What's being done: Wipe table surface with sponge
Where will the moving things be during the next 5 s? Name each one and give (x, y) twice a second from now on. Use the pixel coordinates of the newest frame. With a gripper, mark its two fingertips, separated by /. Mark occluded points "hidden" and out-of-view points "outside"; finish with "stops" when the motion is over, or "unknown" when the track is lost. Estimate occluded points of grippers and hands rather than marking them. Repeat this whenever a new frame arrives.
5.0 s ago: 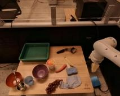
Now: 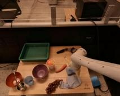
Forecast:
blue sponge: (71, 71) (71, 72) (71, 72) (71, 71) (71, 71) (71, 71) (72, 71) (77, 72) (79, 69) (76, 66) (71, 67)
yellow banana peel: (69, 62) (69, 62) (69, 62) (69, 62) (69, 62) (69, 62) (69, 62) (69, 62) (69, 62) (68, 63) (65, 63)
small white spoon: (68, 66) (68, 66) (68, 66) (68, 66) (68, 66) (68, 66) (68, 66) (68, 66) (68, 66) (67, 66) (63, 67)
robot's right gripper: (77, 75)/(68, 65) (76, 76)/(66, 67) (76, 76)/(65, 68) (77, 75)/(67, 66) (76, 74)/(68, 65) (75, 73)/(68, 66) (75, 73)/(69, 67) (80, 73)/(76, 68) (83, 70)/(80, 66) (79, 66)/(75, 61) (73, 67)/(69, 63)

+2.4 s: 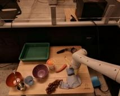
blue sponge: (71, 71) (72, 71) (75, 72) (79, 70) (77, 66) (72, 67) (72, 69) (76, 70) (78, 69) (76, 66) (71, 66)
yellow banana peel: (69, 62) (69, 62) (69, 62) (69, 62) (69, 62) (66, 63) (65, 65) stops
small white spoon: (68, 66) (68, 66) (68, 66) (68, 66) (68, 66) (64, 67) (63, 69) stops
robot's right gripper: (75, 73)/(68, 66) (75, 73)/(68, 66) (79, 73)/(74, 68) (83, 71)/(80, 66) (80, 66)/(76, 62) (74, 67)/(70, 63) (75, 70)/(71, 66) (79, 72)/(74, 68) (82, 69)/(78, 65) (79, 65)/(75, 61) (73, 65)/(69, 62)

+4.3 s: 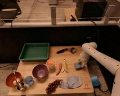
blue sponge: (79, 66) (72, 65) (71, 68) (72, 70) (74, 72) (78, 70) (76, 67) (73, 66) (70, 68) (71, 69) (71, 69)
small white spoon: (63, 69) (63, 69) (61, 70) stops
robot's right gripper: (81, 66)/(77, 62) (75, 65)/(71, 61) (72, 67)/(68, 64) (75, 70)/(70, 66) (77, 73)/(73, 68) (81, 70)/(77, 66) (80, 66)/(76, 61) (75, 66)/(70, 62) (75, 69)/(68, 62) (77, 71)/(68, 62) (77, 71)/(68, 62)

